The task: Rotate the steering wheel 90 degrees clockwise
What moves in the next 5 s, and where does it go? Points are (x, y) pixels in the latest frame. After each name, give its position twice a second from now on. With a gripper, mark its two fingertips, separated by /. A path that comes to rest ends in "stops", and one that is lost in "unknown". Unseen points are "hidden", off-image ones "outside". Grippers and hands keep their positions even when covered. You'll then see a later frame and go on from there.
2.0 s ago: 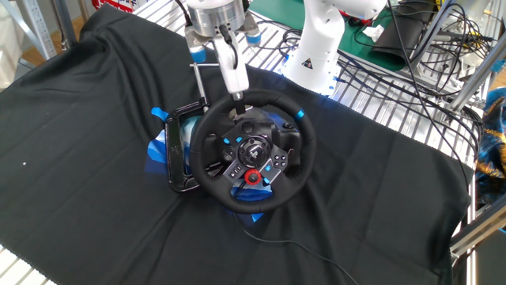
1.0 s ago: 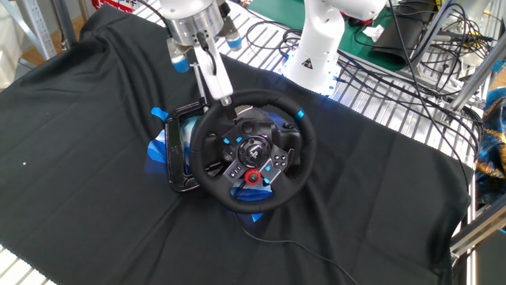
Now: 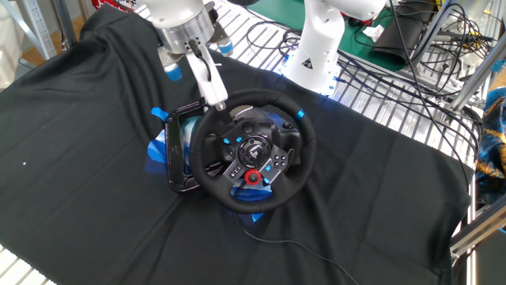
gripper: (217, 98)/(228, 121) (214, 99)/(226, 122) (213, 102)/(224, 124) (212, 104)/(224, 126) (212, 105)/(224, 127) (212, 105)/(224, 127) (212, 105)/(224, 127) (216, 112)/(220, 120) (223, 115)/(226, 122) stops

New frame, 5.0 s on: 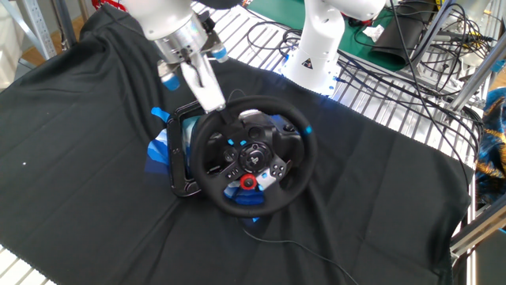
gripper: (227, 113)/(230, 121) (235, 110)/(238, 118) (240, 107)/(244, 115) (248, 103)/(252, 111) (254, 99)/(257, 106) (256, 98)/(259, 105) (259, 97)/(261, 105) stops

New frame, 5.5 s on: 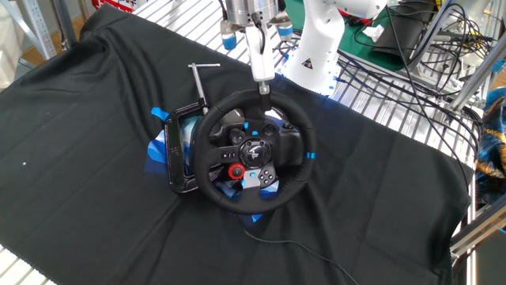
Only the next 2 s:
gripper: (263, 92)/(266, 107) (261, 79)/(272, 100) (258, 68)/(275, 90) (252, 62)/(275, 85) (240, 60)/(267, 83)

